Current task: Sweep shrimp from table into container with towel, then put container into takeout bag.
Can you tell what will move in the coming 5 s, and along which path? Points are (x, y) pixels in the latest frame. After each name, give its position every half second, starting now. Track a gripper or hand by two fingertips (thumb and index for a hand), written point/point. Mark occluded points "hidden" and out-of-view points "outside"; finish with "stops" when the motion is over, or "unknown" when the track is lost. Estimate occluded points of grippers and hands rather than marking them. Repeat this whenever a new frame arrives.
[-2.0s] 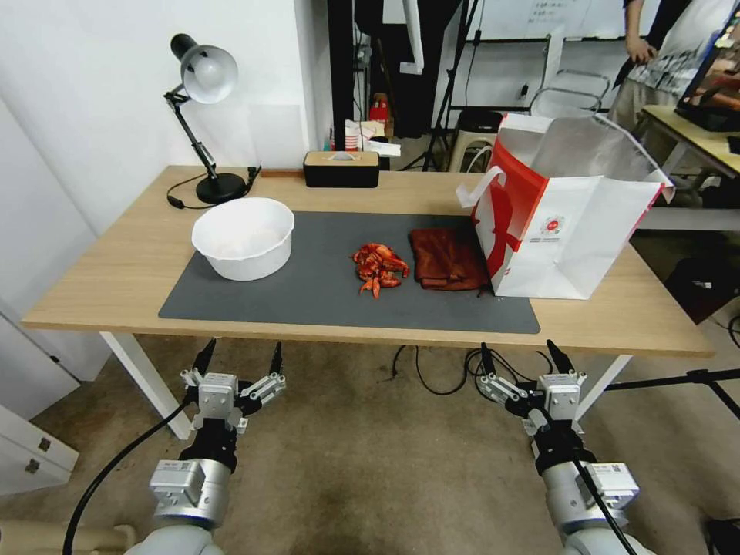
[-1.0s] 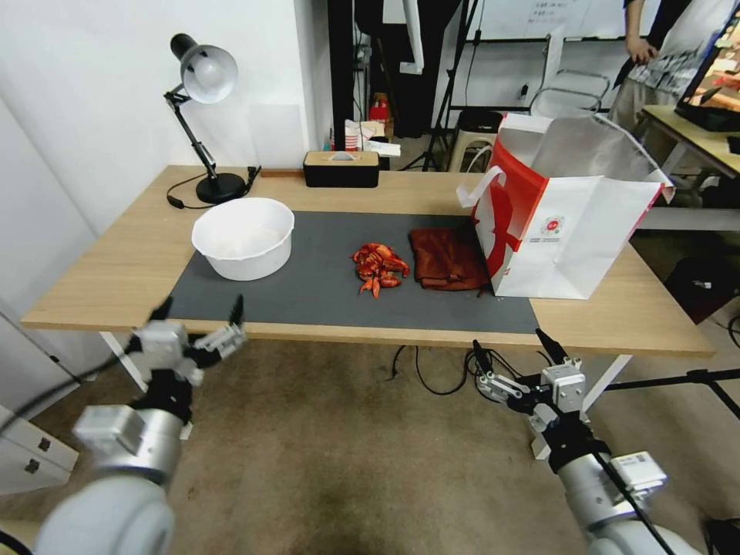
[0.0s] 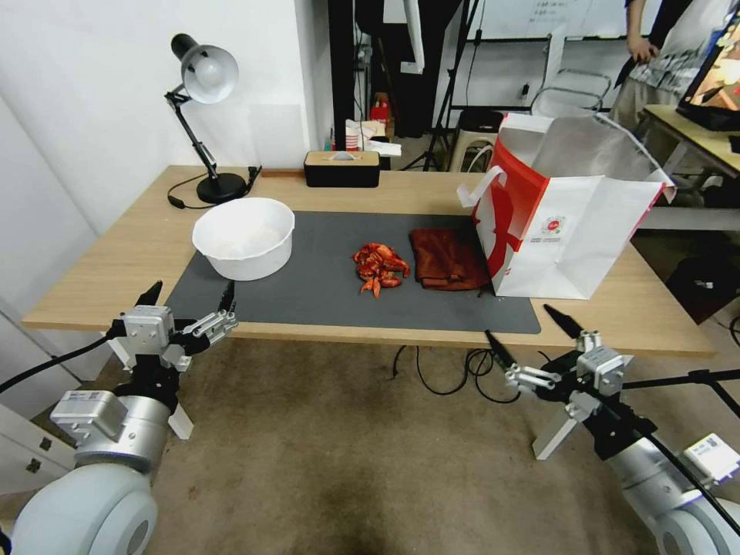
white plastic bowl: (243, 238) (243, 238) (243, 238) (243, 238) (243, 238) (243, 238) (243, 238) (244, 236) (244, 235) (250, 232) (258, 258)
robot's left gripper: (160, 285)/(229, 285) (159, 286)/(228, 285) (160, 265)/(226, 267) (184, 193)/(237, 195) (212, 177)/(253, 192) (242, 237)/(248, 283) (246, 234)/(242, 279) (245, 225)/(237, 267) (250, 250)/(244, 269) (246, 266)/(246, 266) (228, 274)/(228, 274)

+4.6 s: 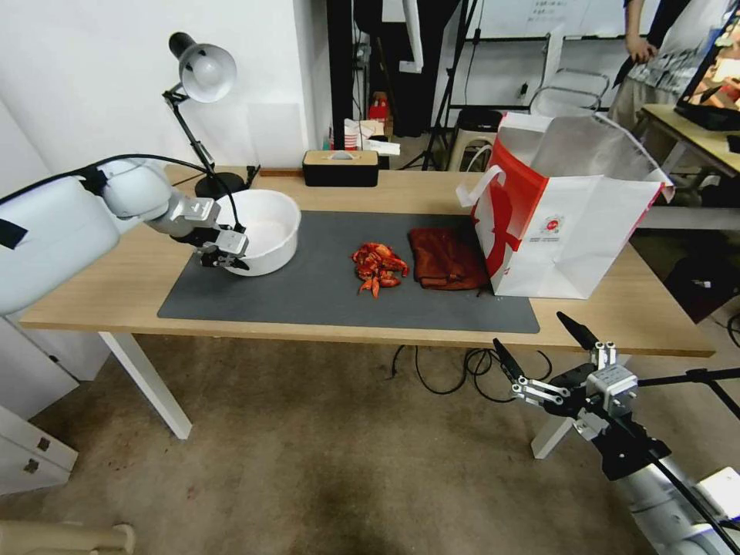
white plastic bowl: (251, 231) (260, 264) (268, 297) (291, 388) (293, 428) (296, 431) (300, 427) (304, 419) (311, 407) (315, 400) (315, 397)
hand on the left: (656, 52)/(646, 62) (656, 52)/(646, 62) (656, 52)/(646, 62) (656, 52)/(646, 62) (655, 51)/(645, 62) (654, 50)/(645, 61) (654, 50)/(645, 60) (660, 48)/(651, 59) (657, 46)/(648, 56) (632, 44)/(622, 55) (596, 43)/(588, 54)
robot's left gripper: (246, 266)/(246, 266) (223, 282)/(223, 283) (232, 357)/(232, 357) (242, 422)/(242, 422) (238, 458)/(238, 458) (246, 454)/(246, 454) (251, 451)/(251, 452) (258, 442)/(257, 443) (261, 437)/(260, 437) (270, 423)/(270, 423) (269, 422)/(268, 422)
robot's right gripper: (560, 316)/(497, 342) (554, 317)/(493, 343) (545, 321)/(486, 347) (547, 319)/(487, 347) (534, 293)/(481, 318) (490, 292)/(447, 313) (467, 269)/(425, 284) (483, 249)/(438, 253) (466, 230)/(421, 231) (473, 235)/(429, 235) (470, 248)/(426, 247)

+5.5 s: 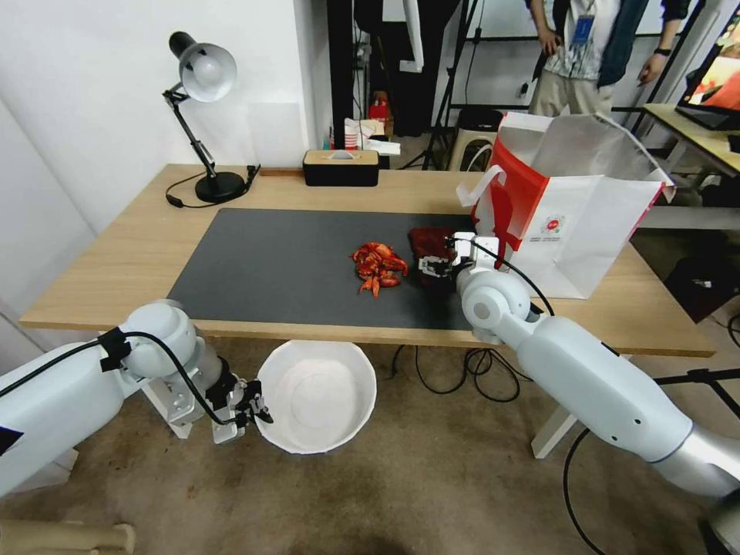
white plastic bowl: (316, 394) (317, 394) (318, 394) (317, 396) (316, 398) (315, 400) (325, 398) (339, 394) (347, 392) (356, 390) (365, 387)
dark red towel: (449, 258) (447, 257) (445, 256) (445, 247) (447, 232) (449, 218) (437, 204) (419, 207) (405, 227) (398, 242) (399, 252)
robot's left gripper: (269, 419)/(269, 419) (271, 418)/(271, 418) (272, 419)/(272, 419) (272, 420)/(272, 420) (271, 419)/(270, 419) (267, 422)/(267, 422) (278, 425)/(278, 425) (296, 422)/(296, 422) (303, 419)/(303, 420) (308, 416)/(308, 416) (323, 410)/(323, 410)
robot's right gripper: (467, 257)/(424, 255) (470, 264)/(427, 261) (467, 266)/(430, 262) (452, 265)/(436, 263) (450, 253)/(448, 253) (462, 223)/(460, 223) (453, 199)/(452, 199) (427, 209)/(425, 209) (418, 230)/(416, 231) (408, 254)/(406, 255) (412, 266)/(410, 267)

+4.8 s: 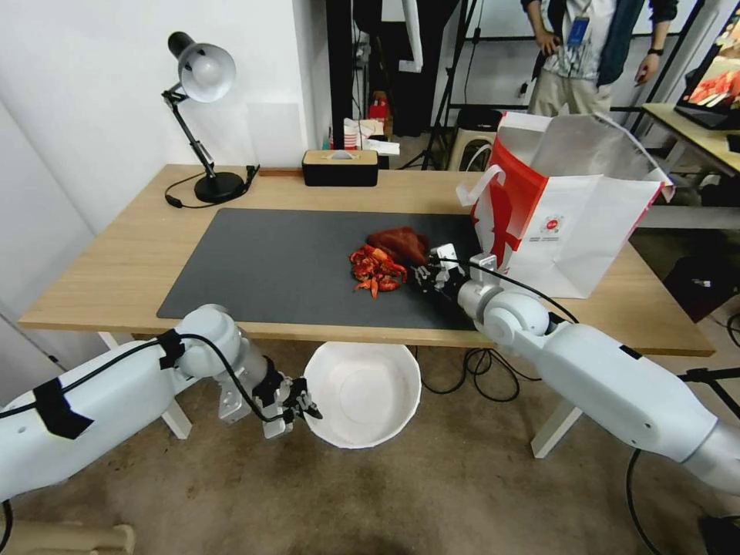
white plastic bowl: (362, 390) (369, 383) (361, 375) (358, 369) (356, 360) (354, 361) (351, 362) (349, 363) (353, 365) (353, 367) (343, 362)
dark red towel: (400, 247) (398, 259) (399, 280) (404, 308) (409, 323) (413, 332) (405, 290) (397, 249) (383, 210) (372, 229) (354, 239)
pile of red shrimp: (376, 269) (370, 277) (364, 288) (358, 299) (353, 310) (350, 312) stops
robot's left gripper: (318, 416)/(318, 416) (326, 408)/(326, 408) (320, 402)/(320, 402) (317, 395)/(317, 395) (315, 387)/(315, 387) (314, 389)/(314, 389) (314, 390)/(313, 391) (308, 391)/(308, 391) (312, 394)/(312, 394) (311, 393)/(311, 393) (302, 388)/(302, 388)
robot's right gripper: (411, 261)/(409, 261) (409, 274)/(408, 275) (411, 296)/(410, 296) (417, 330)/(416, 331) (426, 348)/(424, 350) (432, 351)/(431, 352) (433, 309)/(432, 310) (426, 252)/(424, 253) (396, 209)/(394, 210) (384, 227)/(382, 228) (365, 253)/(364, 254)

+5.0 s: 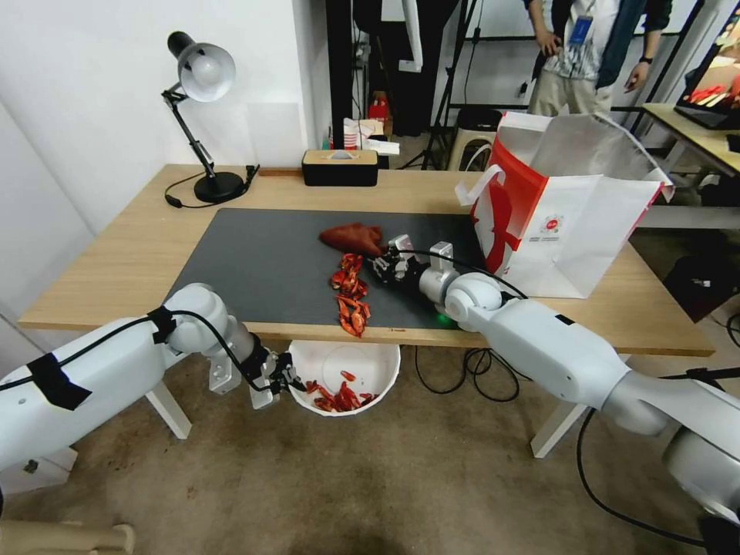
white plastic bowl: (343, 362) (339, 356) (338, 355) (338, 354) (337, 353) (336, 353) (335, 353) (333, 355) (324, 357) (315, 358) (311, 360)
dark red towel: (354, 239) (364, 253) (356, 262) (347, 271) (344, 293) (340, 316) (339, 326) (339, 328) (358, 248) (412, 231) (428, 243)
pile of red shrimp: (348, 315) (346, 320) (343, 324) (341, 327) (339, 348) (337, 370) (335, 379) (333, 381) (326, 382) (319, 383) (316, 384)
robot's left gripper: (302, 388)/(302, 388) (298, 384)/(298, 384) (300, 382)/(300, 382) (296, 377)/(296, 377) (296, 374)/(296, 374) (294, 371)/(294, 371) (293, 372)/(293, 372) (290, 376)/(290, 376) (285, 381)/(285, 381) (275, 385)/(275, 385) (272, 389)/(271, 389)
robot's right gripper: (365, 253)/(364, 254) (380, 269)/(378, 270) (375, 281)/(375, 282) (364, 287)/(363, 288) (359, 309)/(358, 311) (359, 336)/(359, 337) (357, 355)/(356, 357) (356, 334)/(355, 336) (357, 273)/(356, 274) (433, 224)/(431, 224) (446, 231)/(429, 231)

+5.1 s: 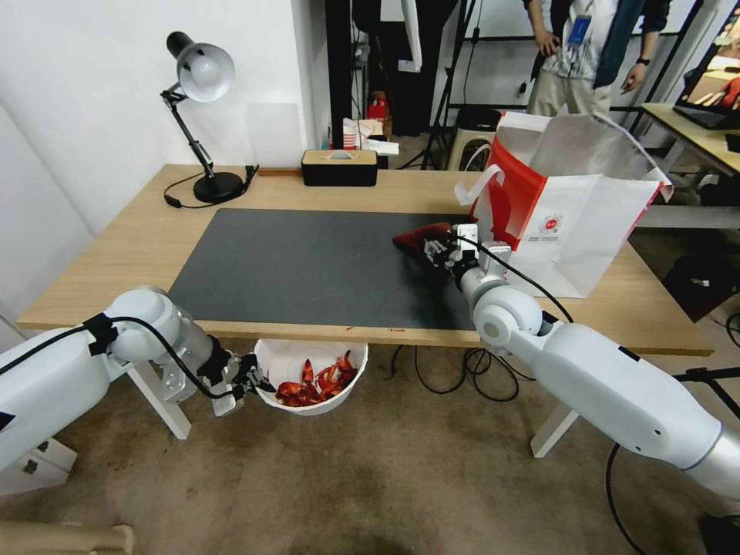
white plastic bowl: (310, 361) (309, 362) (305, 368) (303, 376) (301, 385) (296, 404) (289, 407) (275, 345) (262, 282) (299, 237) (350, 197)
pile of red shrimp: (316, 384) (315, 385) (312, 391) (309, 399) (307, 409) (303, 430) (296, 436) (287, 371) (279, 307) (312, 262) (355, 223)
robot's left gripper: (272, 389)/(272, 389) (270, 389)/(270, 389) (267, 396)/(267, 396) (262, 410)/(262, 410) (260, 412)/(260, 412) (252, 431)/(252, 431) (243, 444)/(243, 444) (237, 383)/(237, 383) (230, 326)/(230, 326) (248, 305)/(248, 305) (297, 263)/(296, 264)
robot's right gripper: (447, 234)/(424, 235) (454, 241)/(411, 246) (435, 249)/(393, 270) (527, 327)/(471, 338) (545, 378)/(487, 376) (531, 384)/(476, 383) (529, 386)/(474, 386) (529, 389)/(475, 387) (528, 398)/(472, 397) (520, 409)/(465, 409) (522, 412)/(466, 412)

